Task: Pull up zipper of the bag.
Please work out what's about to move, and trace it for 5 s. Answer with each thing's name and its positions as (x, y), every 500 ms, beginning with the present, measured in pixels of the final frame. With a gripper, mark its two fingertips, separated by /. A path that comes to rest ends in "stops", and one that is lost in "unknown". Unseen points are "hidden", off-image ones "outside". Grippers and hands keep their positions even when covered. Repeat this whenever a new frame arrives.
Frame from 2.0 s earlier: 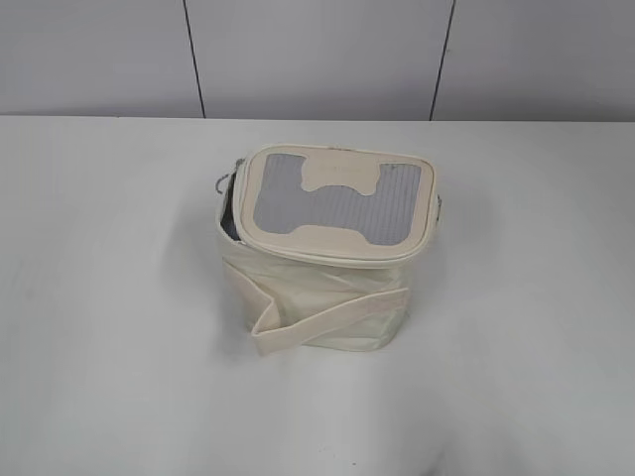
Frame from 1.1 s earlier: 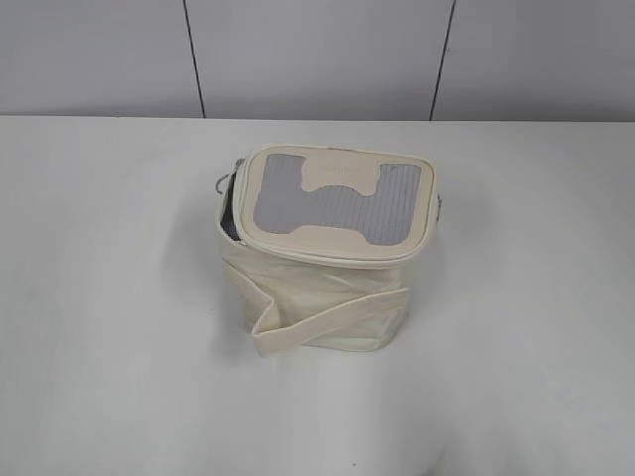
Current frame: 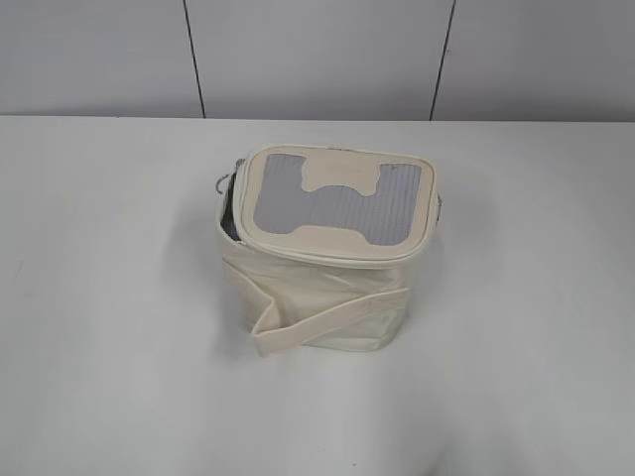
robot's left gripper: outside outside outside outside (92, 178)/(111, 168) (159, 153)/(171, 141) (162, 157)/(174, 146) (150, 159)/(165, 155) (198, 184)/(214, 205) (205, 176)/(225, 199) (205, 166)/(225, 188)
robot's right gripper: outside outside (544, 101)/(577, 97) (355, 49)/(374, 42) (295, 106)/(309, 100) (280, 144)/(294, 139) (268, 159)/(285, 154) (276, 164)/(280, 162) stops

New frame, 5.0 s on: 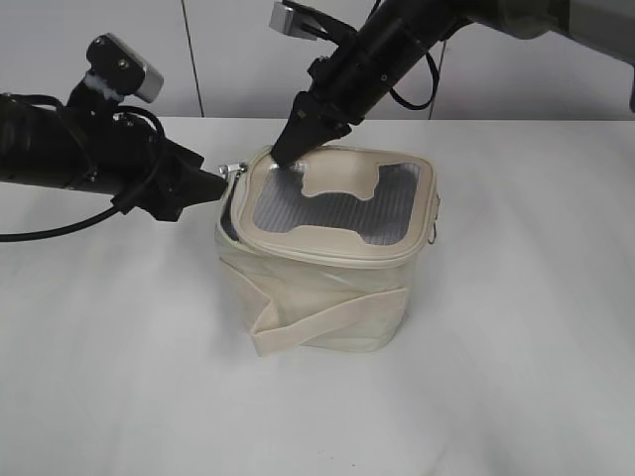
metal zipper pull with ring: (229, 176) (231, 176) (232, 177) (235, 176) (232, 169) (217, 188) (209, 262) (278, 278) (331, 291) stops
robot's left gripper: (206, 166)/(226, 188) (210, 179)/(224, 194) (215, 186)/(229, 204) (228, 188)/(242, 204) (242, 183)/(247, 189) (224, 205)/(224, 205) (206, 288)/(206, 288) (300, 327)/(301, 328) (331, 336)/(340, 347) (214, 220)/(244, 240) (204, 92)/(225, 93)
robot's right gripper: (276, 164)/(280, 162) (276, 164)/(280, 162) (276, 164)/(280, 162) (276, 164)/(280, 163) (276, 164)/(280, 163) (278, 165)/(282, 164) (268, 165)/(272, 164) (267, 165)/(271, 164) (270, 164)/(275, 163) (343, 86)/(366, 94) (450, 133)/(474, 143)

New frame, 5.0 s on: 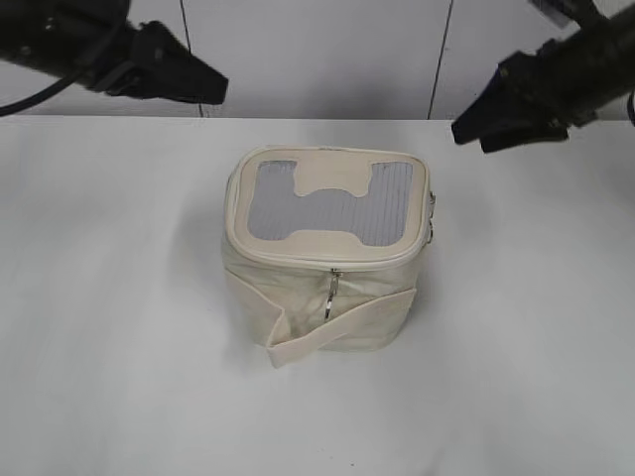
metal zipper pull with ring: (432, 218) (432, 218) (432, 218) (431, 220) (431, 226) hidden hidden hidden hidden (438, 271) (418, 295)
robot's left gripper: (204, 92)/(225, 93) (339, 111)/(353, 117) (380, 143)/(394, 154) (383, 159)/(396, 171) (391, 167)/(393, 169) stops
robot's right gripper: (450, 133)/(474, 143) (448, 241)/(472, 248) (446, 236)/(470, 243) (445, 232)/(470, 239) (449, 234)/(473, 235) (416, 269)/(442, 257) (416, 228)/(441, 217) (413, 244)/(416, 242) (424, 265)/(424, 265) (457, 298)/(458, 298) (371, 342)/(372, 342)

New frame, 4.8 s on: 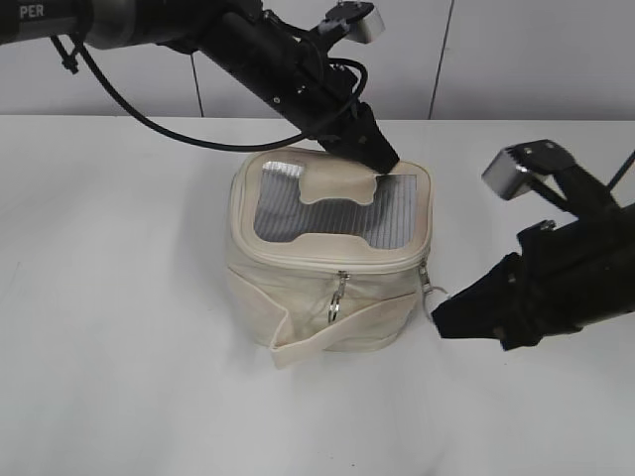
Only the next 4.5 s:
metal zipper pull with ring: (337, 297) (333, 297) (328, 296) stops
metal zipper pull with ring: (433, 294) (403, 296) (373, 298) (347, 300) stops
robot's left gripper: (391, 166)/(393, 168) (391, 169)/(393, 170) (379, 151)/(394, 159) (319, 72)/(338, 78) (6, 85)/(34, 92) outside stops
robot's right gripper: (444, 325)/(445, 324) (307, 340)/(307, 339) (369, 358)/(398, 333) (497, 330)/(536, 321) (609, 378)/outside outside stops

